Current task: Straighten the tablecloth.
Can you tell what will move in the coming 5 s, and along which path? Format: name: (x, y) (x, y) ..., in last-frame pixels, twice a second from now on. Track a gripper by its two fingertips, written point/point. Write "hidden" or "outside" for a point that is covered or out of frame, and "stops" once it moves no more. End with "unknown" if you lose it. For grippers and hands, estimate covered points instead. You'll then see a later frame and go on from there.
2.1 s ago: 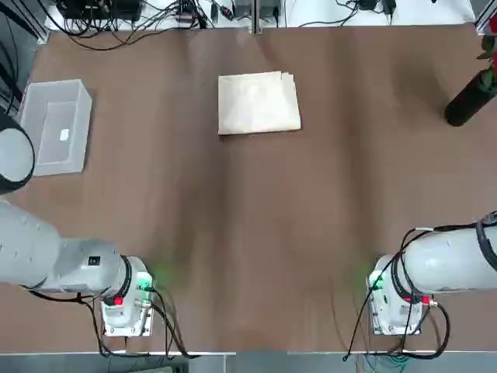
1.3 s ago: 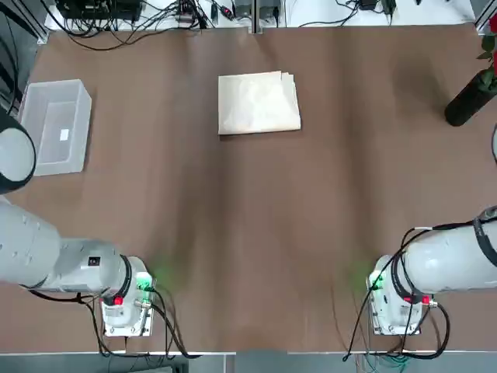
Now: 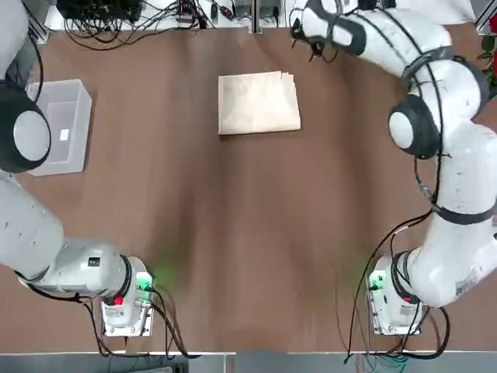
left gripper: outside (152, 37)/(173, 34) (185, 52)/(204, 48) (202, 64)/(220, 58) (209, 74)/(226, 67) (216, 84)/(232, 77) (222, 87)/(233, 82) (227, 85)/(231, 83) (228, 85)/(230, 84) (233, 90)/(235, 89) (243, 104)/(245, 103)
right gripper: (292, 48)/(309, 62) (287, 64)/(302, 75) (283, 72)/(295, 81) (282, 76)/(293, 83) (282, 75)/(292, 82) stops

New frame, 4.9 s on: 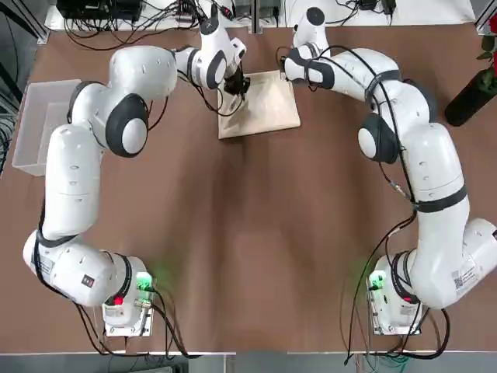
cream tablecloth: (259, 104) (259, 106) (259, 110) (262, 120) (265, 132) (265, 137) stops
left gripper: (242, 99)/(245, 99) (245, 123)/(247, 122) (246, 146)/(248, 146) (247, 166)/(250, 166) (245, 177)/(249, 177) (239, 182)/(247, 185) (229, 143)/(251, 151) (192, 76)/(216, 76) (156, 32)/(174, 31) (144, 20)/(160, 20) outside
right gripper: (281, 75)/(290, 81) (281, 75)/(290, 81) (281, 75)/(290, 81) (281, 75)/(290, 81) (281, 75)/(290, 81) (281, 75)/(290, 81) (281, 75)/(290, 81) (279, 64)/(290, 73) (288, 59)/(305, 67) (300, 65)/(316, 74) (301, 81)/(315, 90)

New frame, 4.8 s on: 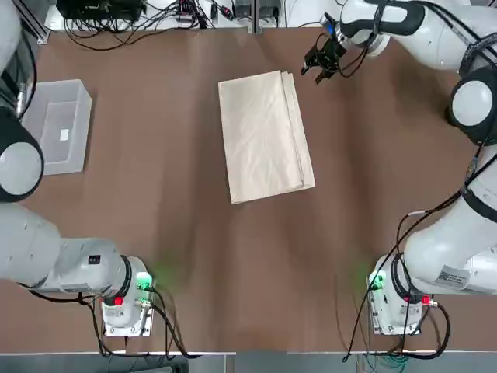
cream tablecloth: (265, 137) (265, 137) (265, 137) (265, 137) (265, 137) (265, 137) (264, 136) (266, 134) (286, 132) (315, 131) (334, 130)
right gripper: (302, 74)/(317, 83) (299, 92)/(312, 100) (294, 99)/(306, 108) (290, 106)/(301, 114) (289, 109)/(301, 118) (281, 111)/(297, 118) (280, 113)/(288, 116) (284, 112)/(286, 113) (304, 110)/(305, 112) (333, 109)/(335, 111) (354, 107)/(357, 110)

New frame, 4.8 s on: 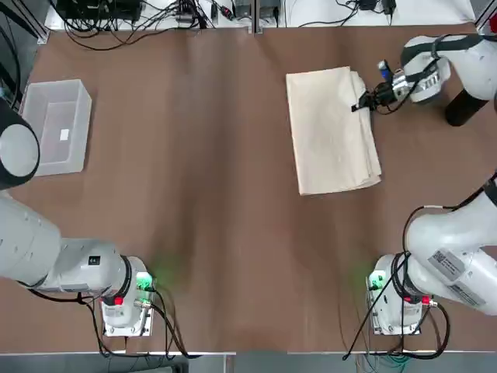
cream tablecloth: (332, 131) (336, 130) (339, 130) stops
right gripper: (351, 109)/(353, 111) (359, 105)/(363, 108) (367, 102)/(373, 105) (375, 99)/(384, 102) (368, 111)/(375, 116) (363, 115)/(371, 121) (363, 115)/(370, 121) (362, 114)/(370, 120) (364, 109)/(371, 116) stops

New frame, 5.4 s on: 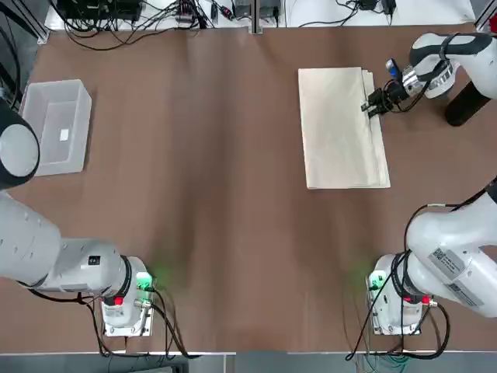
cream tablecloth: (342, 130) (342, 130) (342, 130) (342, 130) (342, 130) (342, 130) (342, 129) (342, 127) (338, 125) (333, 123) (325, 124)
right gripper: (361, 110)/(369, 117) (361, 110)/(369, 117) (361, 110)/(369, 117) (360, 111)/(366, 117) (359, 113)/(363, 117) (358, 114)/(360, 117) (347, 105)/(349, 108) (334, 95)/(335, 97) (311, 88)/(313, 90) (282, 84)/(283, 87) (265, 89)/(266, 92)

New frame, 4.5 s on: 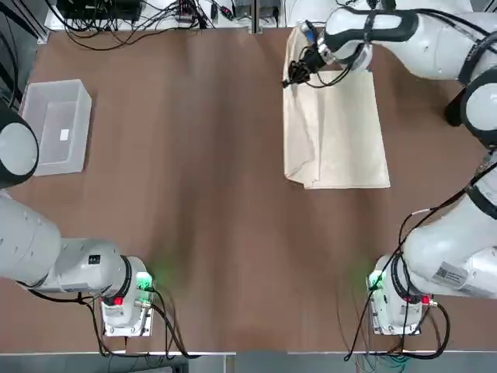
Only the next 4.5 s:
cream tablecloth: (333, 123) (325, 124) (317, 126) (307, 131) stops
right gripper: (282, 84)/(283, 87) (265, 89)/(266, 92) (247, 94)/(250, 97) (233, 94)/(244, 99) (261, 64)/(276, 72) (309, 51)/(326, 55) (363, 37)/(385, 37) (407, 18)/(434, 17) (426, 7)/(457, 5) outside

